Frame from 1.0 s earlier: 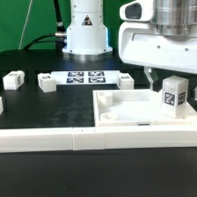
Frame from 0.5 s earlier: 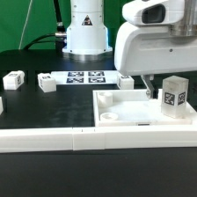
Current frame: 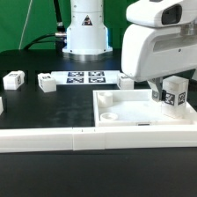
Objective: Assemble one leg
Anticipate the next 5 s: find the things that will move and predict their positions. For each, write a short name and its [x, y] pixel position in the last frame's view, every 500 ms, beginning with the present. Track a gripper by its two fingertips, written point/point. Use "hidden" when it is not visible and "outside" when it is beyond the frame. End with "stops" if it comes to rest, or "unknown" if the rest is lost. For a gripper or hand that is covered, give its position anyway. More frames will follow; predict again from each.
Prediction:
robot gripper: [163, 101]/[190, 91] [165, 99]/[189, 95] [163, 98]/[189, 98] [157, 97]/[193, 101] [152, 97]/[195, 104] [156, 99]/[195, 100] [164, 101]/[192, 94] [165, 101]/[189, 94] [163, 99]/[187, 98] [161, 98]/[184, 101] [157, 97]/[187, 103]

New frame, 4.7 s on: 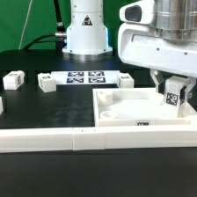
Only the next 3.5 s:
white table leg with tags: [175, 98] [175, 98] [175, 98] [175, 98] [174, 99] [170, 99] stops
robot gripper: [160, 97]/[183, 103] [156, 97]/[190, 103] [151, 98]/[195, 102] [159, 100]/[195, 95] [168, 101]/[189, 92] [167, 100]/[185, 95] [161, 99]/[185, 98] [157, 98]/[185, 100]

